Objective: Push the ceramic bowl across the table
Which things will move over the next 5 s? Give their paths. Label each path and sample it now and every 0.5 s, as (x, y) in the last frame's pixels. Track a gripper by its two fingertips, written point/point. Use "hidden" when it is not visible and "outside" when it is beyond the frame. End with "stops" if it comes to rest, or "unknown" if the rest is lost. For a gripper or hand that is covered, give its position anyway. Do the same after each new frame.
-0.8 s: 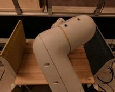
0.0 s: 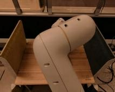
robot's right gripper: (58, 37)/(68, 36) (58, 37)/(68, 36) (60, 37)/(66, 36) (63, 37)/(63, 37) (56, 39)/(57, 39) (51, 45)/(52, 45) (51, 45)/(52, 45) (45, 51)/(46, 51) (45, 53)/(45, 52) (41, 55)/(42, 55) (40, 59)/(41, 59)

